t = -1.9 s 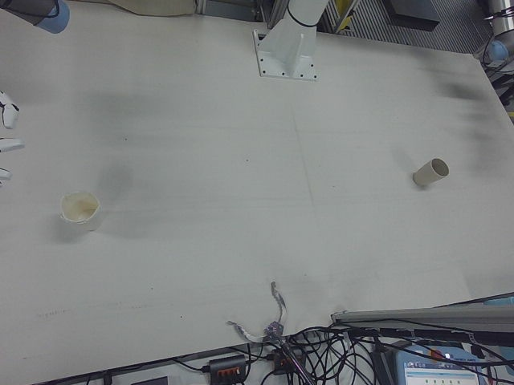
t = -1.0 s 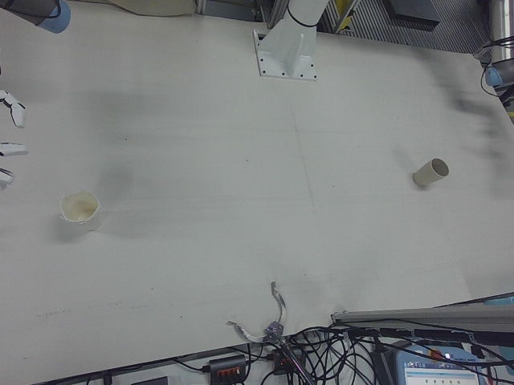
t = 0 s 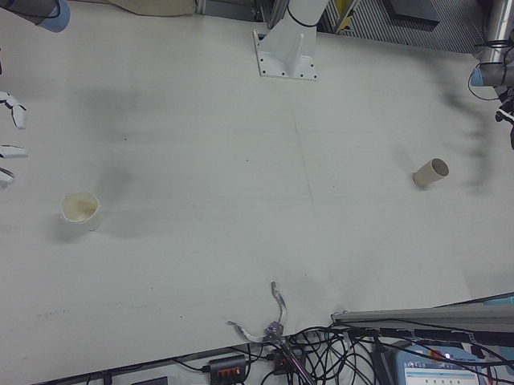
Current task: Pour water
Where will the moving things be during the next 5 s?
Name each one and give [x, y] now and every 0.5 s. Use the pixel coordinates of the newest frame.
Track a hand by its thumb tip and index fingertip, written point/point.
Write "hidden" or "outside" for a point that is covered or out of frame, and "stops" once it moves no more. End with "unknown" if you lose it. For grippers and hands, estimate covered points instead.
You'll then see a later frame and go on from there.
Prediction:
left robot hand: [22, 128]/[27, 154] [17, 127]/[23, 152] [13, 126]/[19, 150] [9, 126]/[15, 149] [8, 127]/[12, 150] [6, 128]/[10, 151] [4, 129]/[7, 152] outside outside outside outside
right robot hand: [498, 111]/[512, 149] [478, 121]/[495, 165] [459, 131]/[477, 180] [441, 139]/[461, 194] [436, 142]/[458, 196] [432, 145]/[455, 198] [427, 148]/[452, 200] [423, 150]/[444, 191] [419, 152]/[437, 181] [416, 155]/[431, 174] [421, 159]/[432, 176]

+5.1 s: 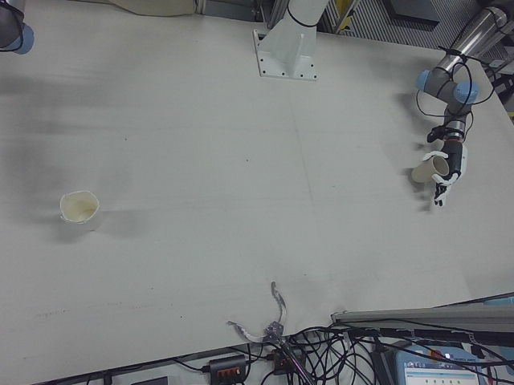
crumpled white paper cup: [81, 211] [81, 211] [81, 211] [81, 211] [81, 211] [97, 204] [120, 195] [147, 171] [183, 113] [255, 104] [324, 120]
tall beige cup: [430, 169] [429, 170] [429, 171] [429, 172] [430, 172] [430, 171] [431, 171] [422, 169] [392, 162] [378, 155] [375, 149]
left robot hand: outside outside outside [67, 182]/[55, 222] [79, 189]/[68, 228] [101, 185]/[94, 222] [127, 176]/[126, 210] [158, 154]/[161, 186] [200, 103]/[202, 136] [275, 100]/[278, 127] [345, 122]/[350, 141]
right robot hand: [422, 160]/[433, 176] [422, 161]/[432, 177] [422, 161]/[432, 178] [422, 162]/[432, 179] [423, 162]/[433, 179] [424, 162]/[434, 179] [424, 161]/[434, 179] [414, 159]/[424, 177] [381, 150]/[391, 171] [365, 143]/[374, 164] [360, 137]/[369, 157]

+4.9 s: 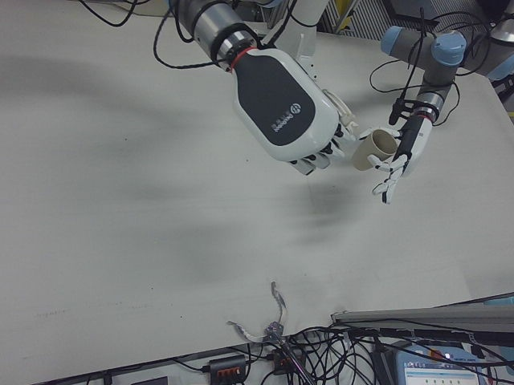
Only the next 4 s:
crumpled white paper cup: [328, 118] [310, 126] [292, 135] [195, 154] [48, 180] hidden hidden hidden [10, 243]
tall beige cup: [374, 149] [377, 150] [379, 150] [404, 158] [444, 170] [450, 175] [454, 180] [453, 183] [452, 186]
left robot hand: [349, 120]/[354, 139] [330, 127]/[335, 147] [310, 134]/[316, 156] [216, 154]/[218, 176] [74, 183]/[71, 205] outside outside outside [10, 193]/[0, 233]
right robot hand: [359, 137]/[369, 157] [362, 137]/[371, 157] [365, 137]/[374, 157] [391, 146]/[402, 165] [432, 160]/[446, 178] [438, 166]/[451, 184] [442, 172]/[455, 189] [439, 170]/[453, 192] [436, 168]/[451, 195]

